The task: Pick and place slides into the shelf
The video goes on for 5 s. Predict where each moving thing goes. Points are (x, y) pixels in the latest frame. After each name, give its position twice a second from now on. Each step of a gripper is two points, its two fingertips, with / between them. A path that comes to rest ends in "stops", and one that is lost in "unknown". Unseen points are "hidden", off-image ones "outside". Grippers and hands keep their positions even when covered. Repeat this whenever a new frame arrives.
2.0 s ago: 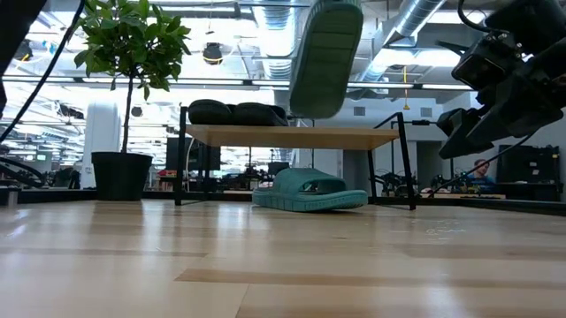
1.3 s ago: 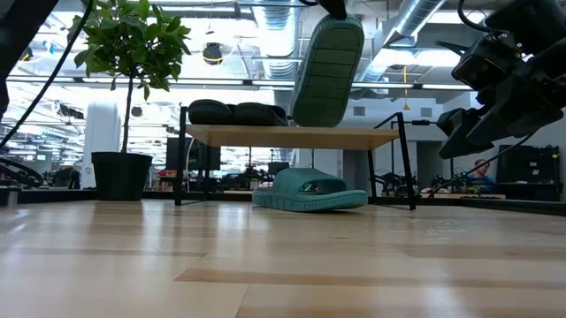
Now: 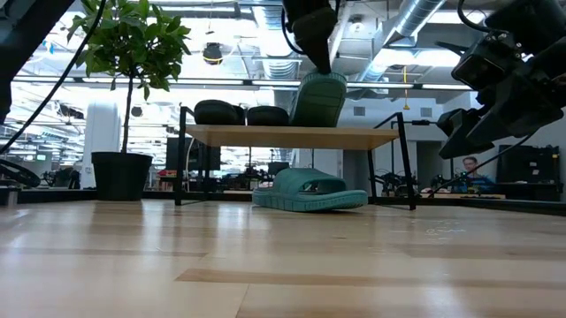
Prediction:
robot's left gripper: (326, 74)/(326, 74) (321, 76)/(321, 76) (324, 76)/(324, 76) (317, 79)/(317, 79) (315, 77)/(317, 80) (313, 77)/(316, 81) (326, 70)/(328, 76) (320, 52)/(319, 53) (305, 61)/(305, 61) (305, 53)/(305, 53) (304, 99)/(304, 99)

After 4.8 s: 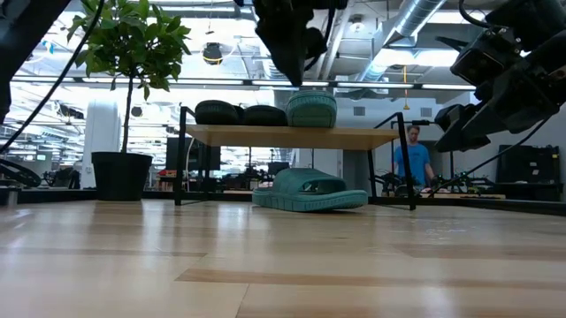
robot's left gripper: (298, 88)/(298, 88) (308, 103)/(308, 103) (311, 107)/(311, 107) (308, 111)/(308, 111) (313, 110)/(313, 110) (314, 112)/(314, 112) (309, 114)/(309, 114) (311, 89)/(311, 88) outside (268, 58)/(268, 58) (205, 46)/(205, 46)
robot's right gripper: (464, 134)/(439, 147) (464, 134)/(439, 147) (464, 134)/(439, 147) (464, 134)/(439, 147) (464, 134)/(439, 147) (464, 134)/(439, 147) (464, 134)/(439, 147) (474, 108)/(442, 123) (518, 68)/(468, 91) outside/(488, 20) (484, 6)/(431, 33)

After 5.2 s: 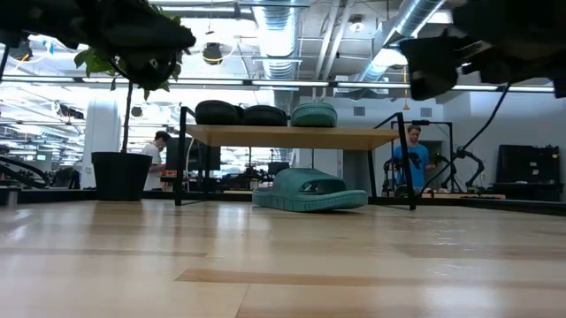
robot's left gripper: (197, 41)/(197, 41) (175, 67)/(175, 66) (165, 93)/(165, 93) (170, 92)/(170, 92) stops
robot's right gripper: (451, 24)/(406, 48) (345, 123)/(343, 123) (357, 151)/(347, 132) (375, 174)/(363, 152) (382, 191)/(369, 170) (383, 199)/(367, 179) (375, 194)/(358, 173) (368, 195)/(352, 176) (355, 225)/(340, 203) (353, 218)/(340, 198) (350, 210)/(338, 191)

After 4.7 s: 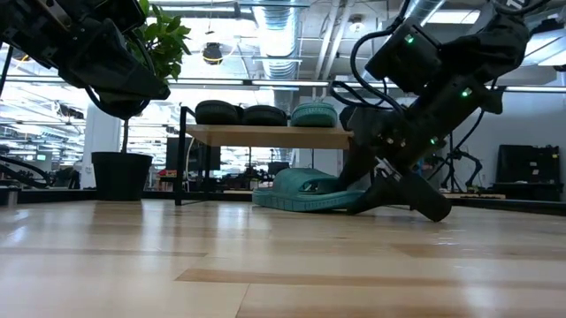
robot's left gripper: (170, 95)/(170, 94) (170, 94)/(170, 94) (170, 94)/(170, 94) (170, 94)/(170, 94) (171, 94)/(170, 94) (197, 54)/(197, 54) (230, 35)/(230, 35) (302, 169)/(302, 169) (317, 188)/(317, 188) (315, 178)/(313, 187) (338, 161)/(331, 179)
robot's right gripper: (353, 215)/(340, 195) (355, 212)/(343, 194) (355, 212)/(342, 193) (353, 210)/(340, 190) (365, 201)/(349, 181) (464, 210)/(449, 192) (463, 209)/(456, 195) (473, 220)/(464, 207) (461, 218)/(453, 207) (471, 219)/(463, 208) (471, 218)/(463, 208)

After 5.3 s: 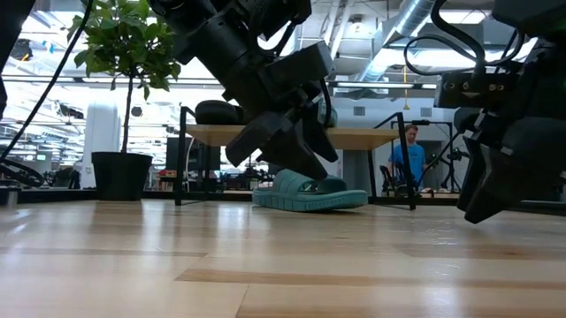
green slide sandal: (309, 191) (309, 191) (309, 191) (309, 191) (309, 191) (309, 191) (309, 191) (309, 191) (311, 192) (304, 193) (289, 192)
robot's left gripper: (338, 161)/(330, 180) (338, 164)/(331, 181) (351, 153)/(349, 166) (343, 164)/(342, 176) (336, 187)/(335, 201) (359, 183)/(359, 202) (341, 179)/(341, 200) (335, 189)/(336, 206) (327, 218)/(330, 231) (313, 237)/(313, 237) (281, 246)/(281, 246)

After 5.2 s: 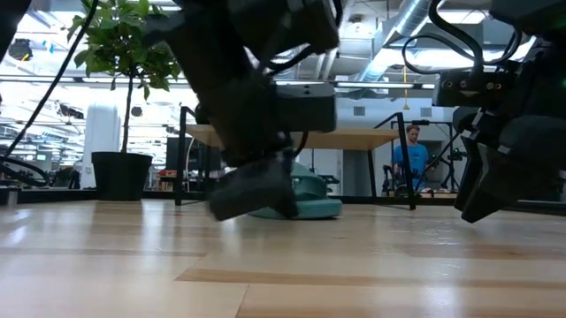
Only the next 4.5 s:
green slide sandal: (282, 192) (265, 188) (245, 178) (221, 156) (198, 130) (192, 131) (191, 138) (200, 134) (207, 127) (214, 122)
robot's left gripper: (268, 245)/(268, 246) (258, 211)/(258, 211) (215, 195)/(215, 195) (138, 152)/(138, 152) (98, 128)/(98, 128) (77, 131)/(77, 131) (78, 133)/(78, 133) (80, 127)/(80, 127) (84, 122)/(84, 122) (90, 119)/(90, 119)
robot's right gripper: (468, 218)/(460, 208) (469, 218)/(461, 208) (459, 212)/(452, 202) (433, 207)/(432, 198) (410, 184)/(409, 176) (412, 90)/(411, 86) (375, 0)/outside (337, 26)/(337, 24) (339, 42)/(335, 24) (308, 85)/(301, 59)

